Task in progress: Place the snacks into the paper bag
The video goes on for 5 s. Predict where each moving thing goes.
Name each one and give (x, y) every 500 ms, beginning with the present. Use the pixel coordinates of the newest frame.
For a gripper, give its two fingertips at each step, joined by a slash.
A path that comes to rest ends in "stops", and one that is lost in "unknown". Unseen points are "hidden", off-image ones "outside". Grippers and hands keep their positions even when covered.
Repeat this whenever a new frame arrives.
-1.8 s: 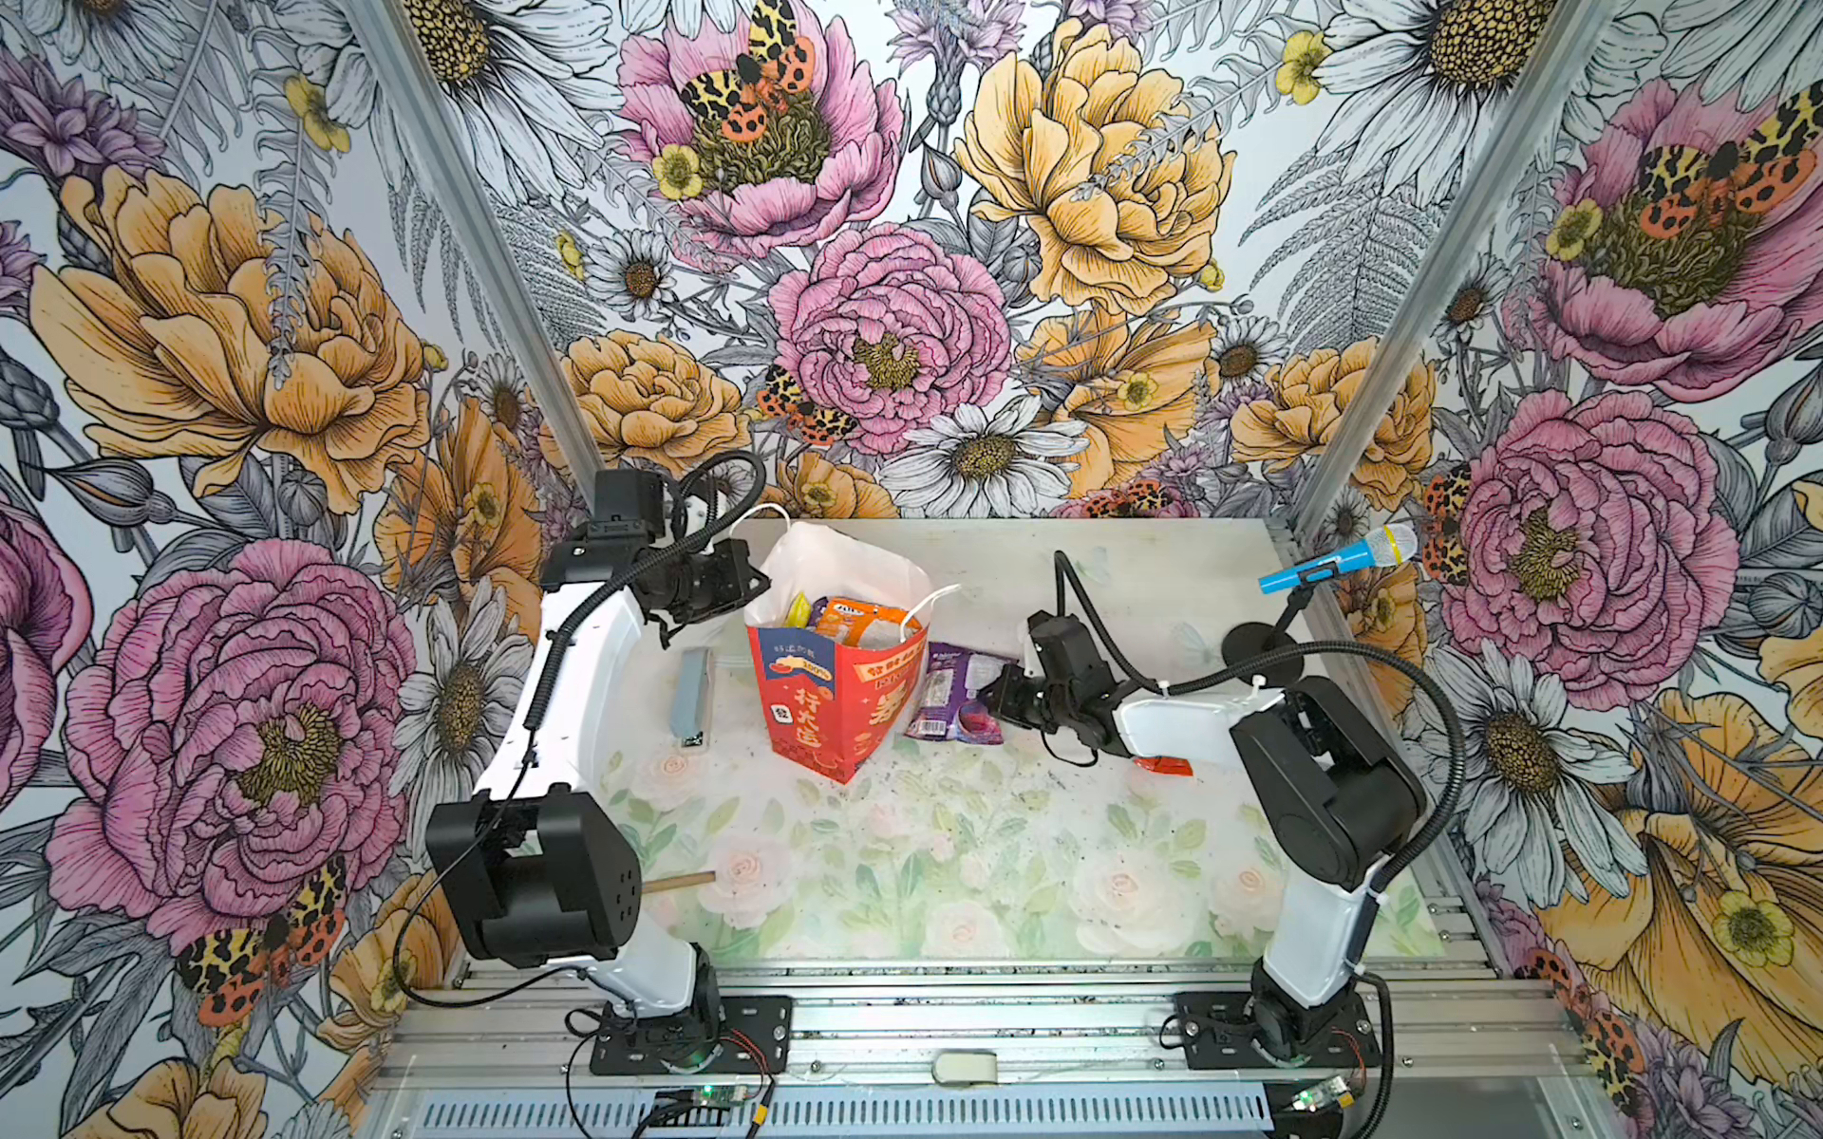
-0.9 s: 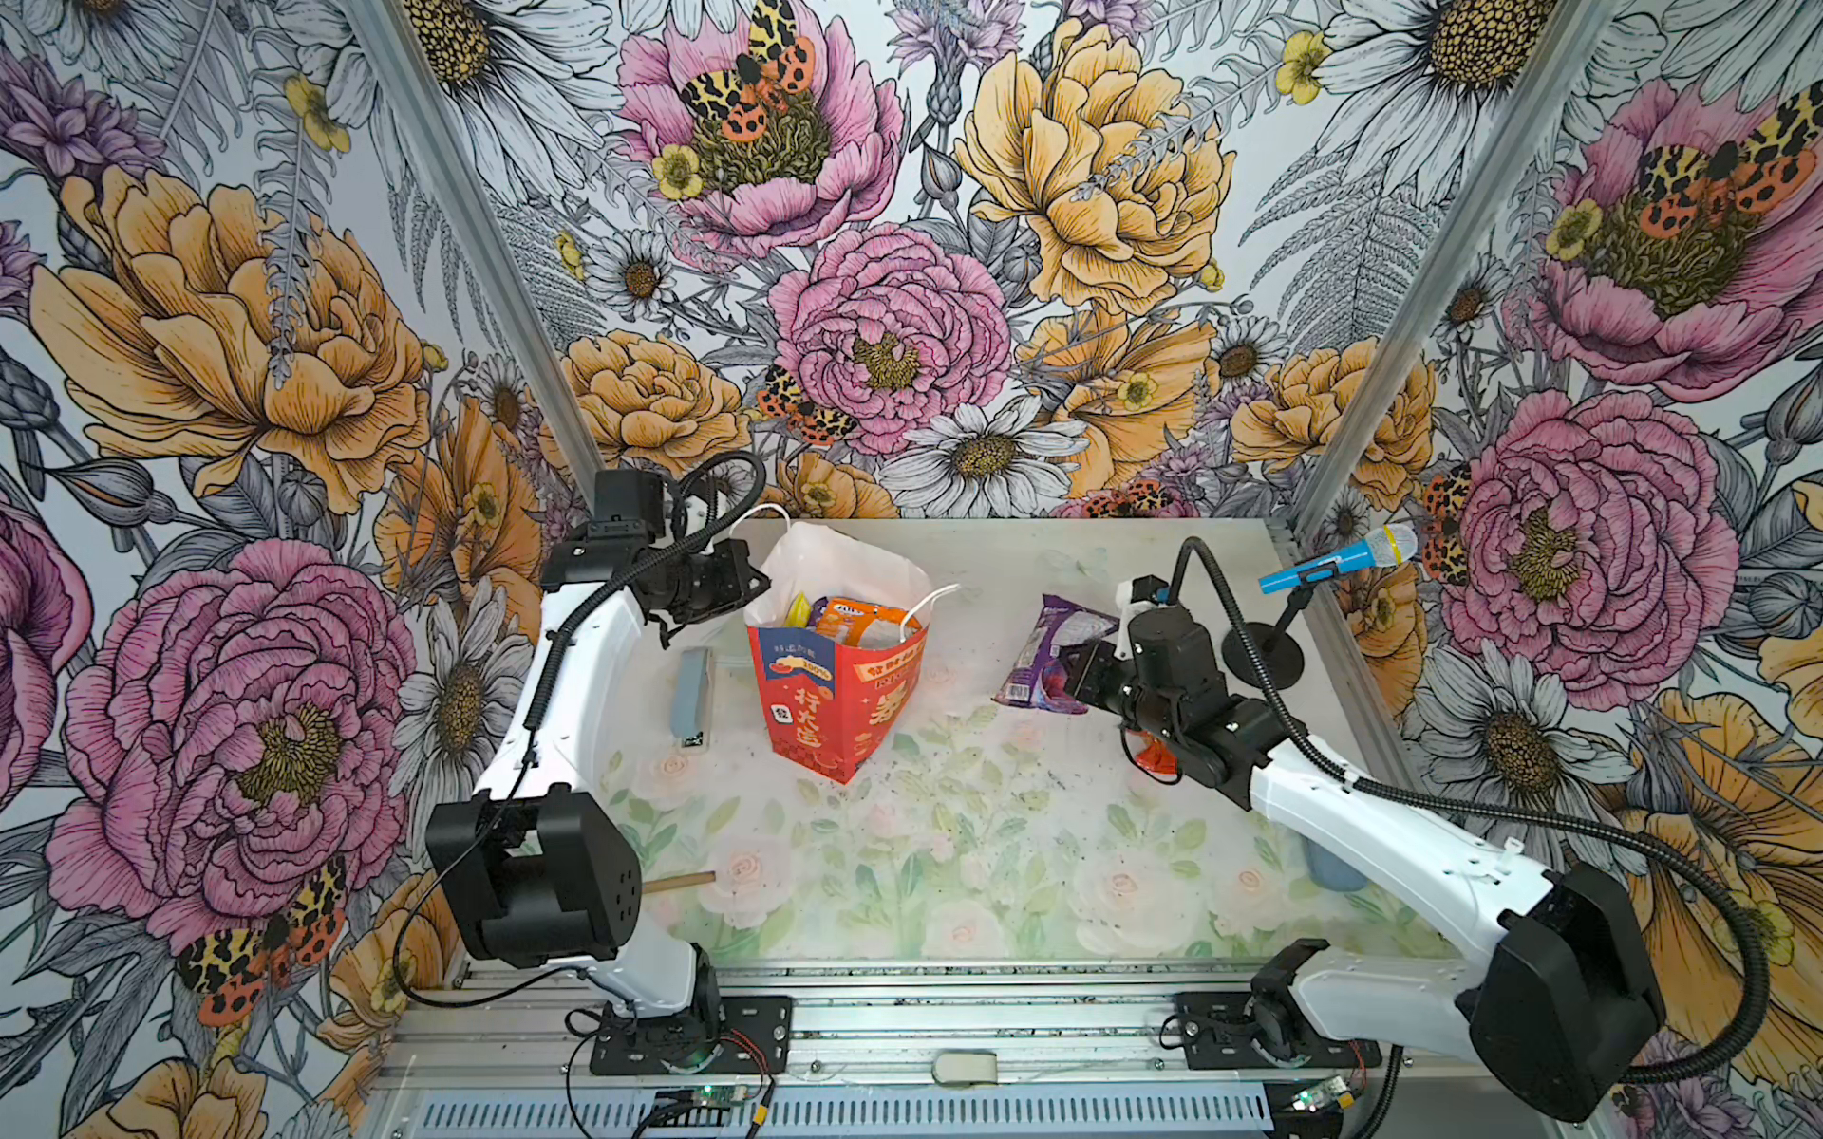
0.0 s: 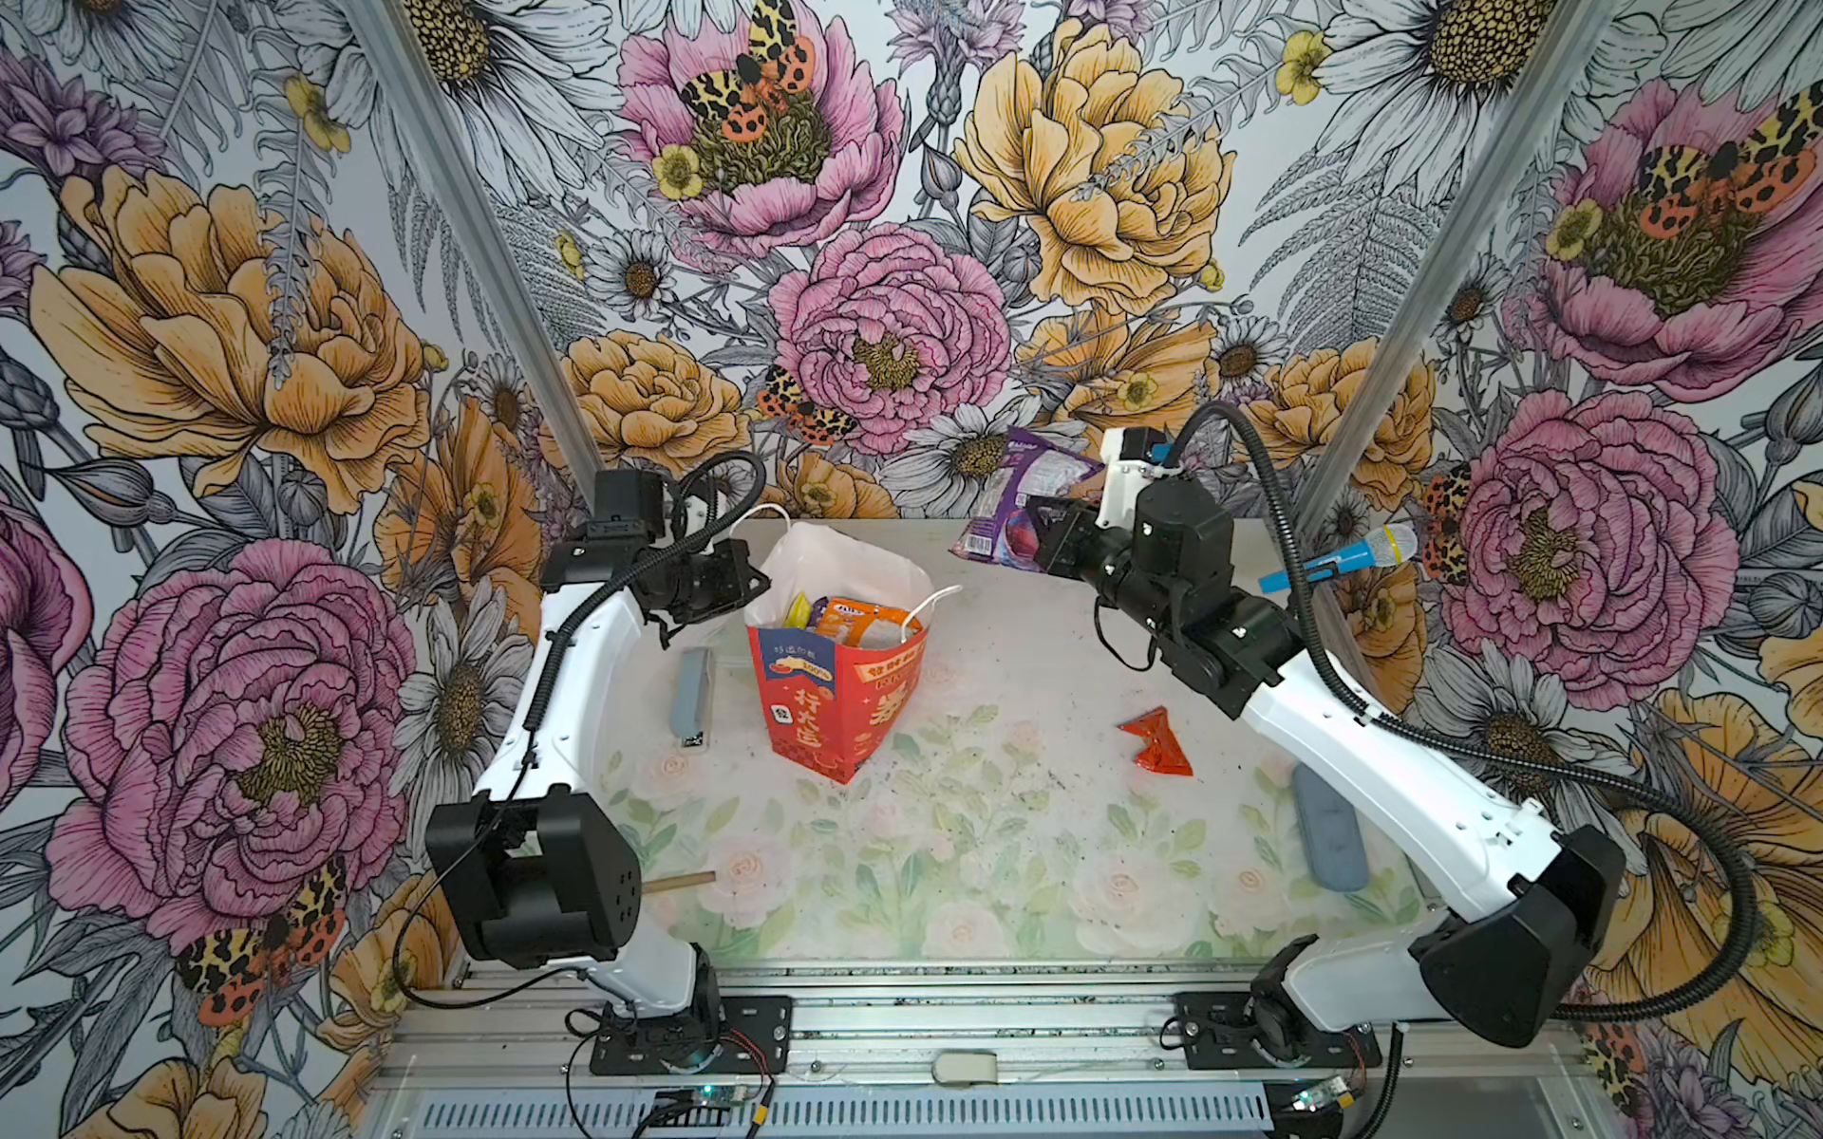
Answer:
purple snack packet: (1028, 504) (941, 520) (865, 545) (827, 585) (833, 604) (840, 620) stops
right gripper: (1028, 507)/(1031, 518) (940, 520)/(942, 531) (862, 542)/(865, 553) (822, 580)/(825, 592) (814, 590)/(819, 604) (816, 577)/(830, 604) (899, 520)/(925, 577) (1061, 595)/(1073, 645) (1143, 690)/(1136, 724) (1152, 720)/(1141, 752) (1151, 726)/(1139, 752)

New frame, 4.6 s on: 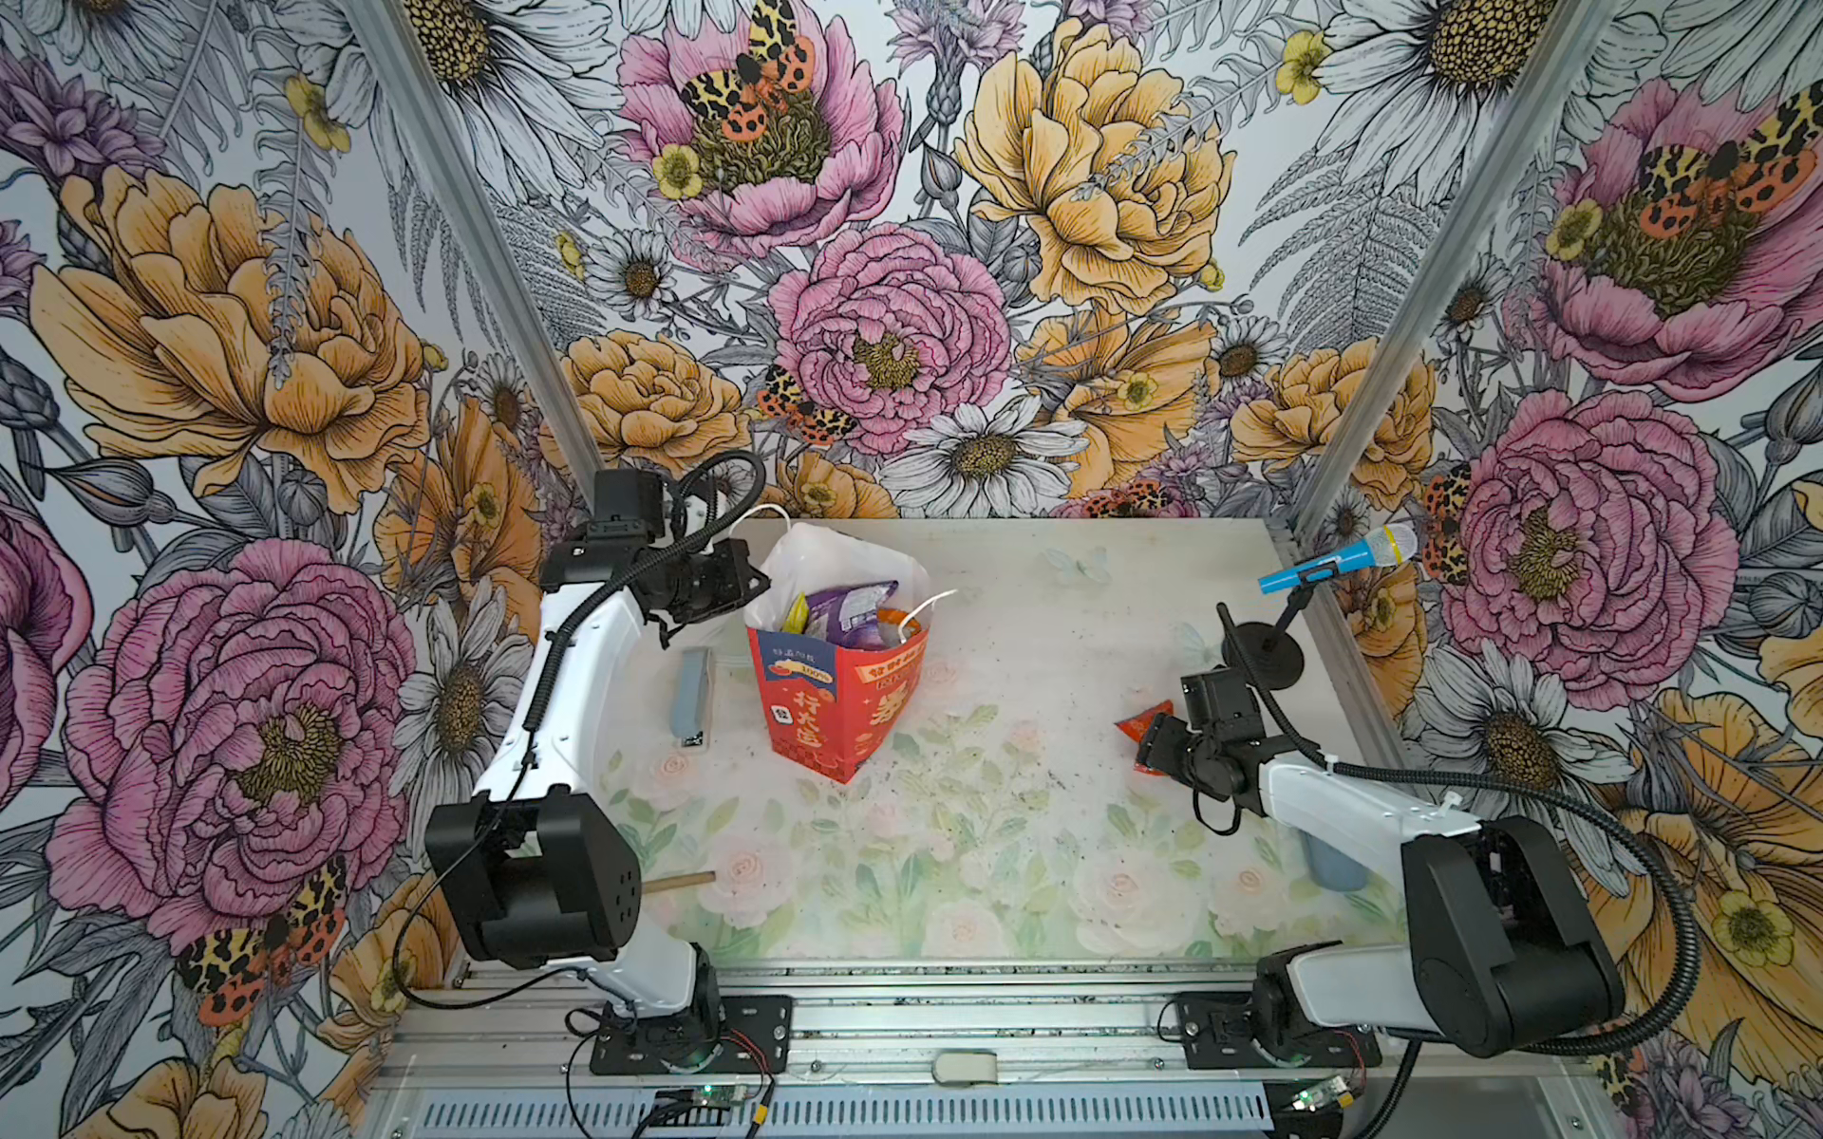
small red snack packet: (1151, 735) (1145, 732) (1145, 737) (1145, 743) (1136, 742) (1122, 729) (1049, 614) (968, 493) (868, 524) (825, 591) (820, 623)
right gripper: (1151, 723)/(1139, 755) (1151, 726)/(1139, 752) (1143, 717)/(1134, 746) (1134, 706)/(1128, 740) (1113, 718)/(1111, 747) (1102, 711)/(1101, 730) (1043, 611)/(1043, 628) (968, 501)/(968, 515) (871, 529)/(871, 544) (826, 585)/(833, 606) (817, 589)/(837, 627)

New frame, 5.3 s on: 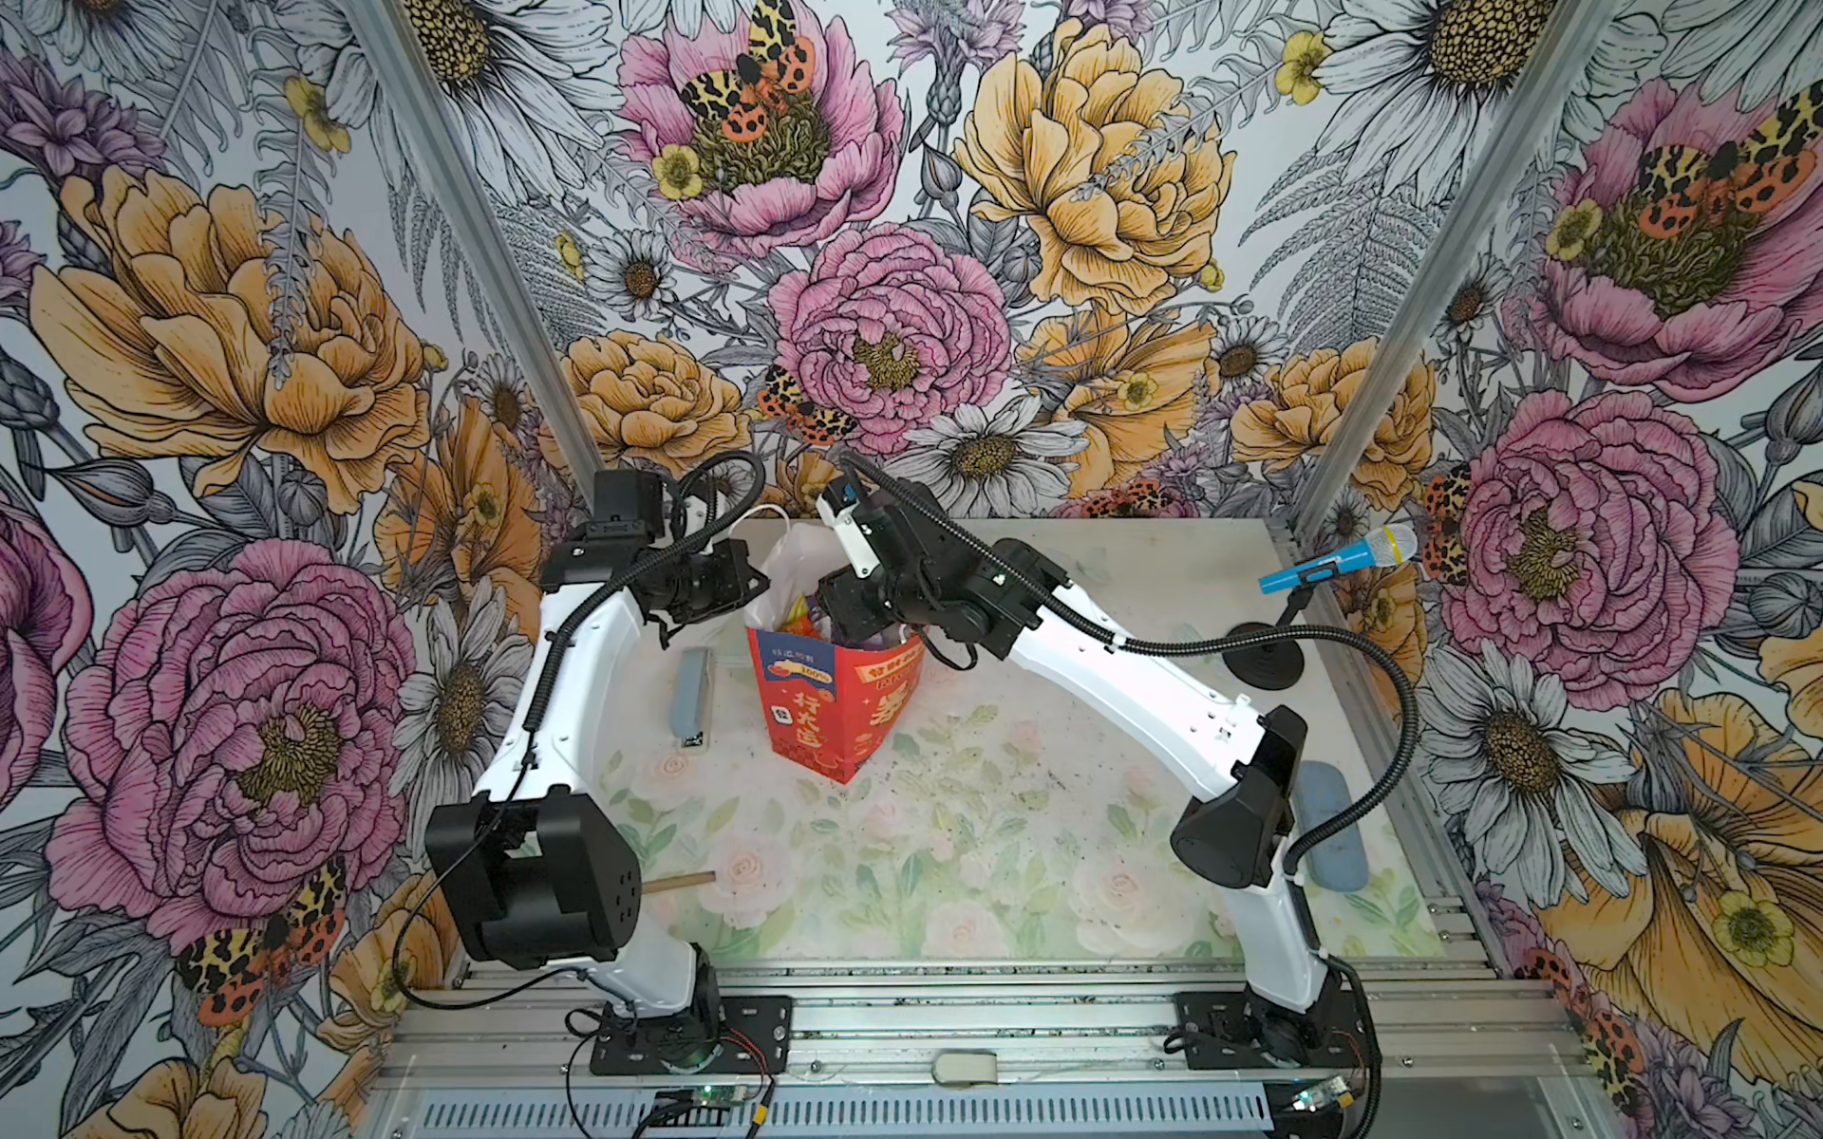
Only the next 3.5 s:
left gripper: (766, 578)/(766, 587) (766, 578)/(766, 587) (765, 558)/(781, 581) (754, 555)/(789, 581) (736, 619)/(776, 631) (718, 679)/(762, 680) (703, 667)/(752, 664) (695, 665)/(745, 662)
right gripper: (815, 589)/(837, 629) (931, 570)/(952, 627) (1034, 590)/(1048, 655) (1100, 626)/(1104, 690) (1146, 662)/(1145, 717) (1177, 690)/(1176, 734) (1176, 677)/(1178, 718) (1182, 669)/(1182, 712)

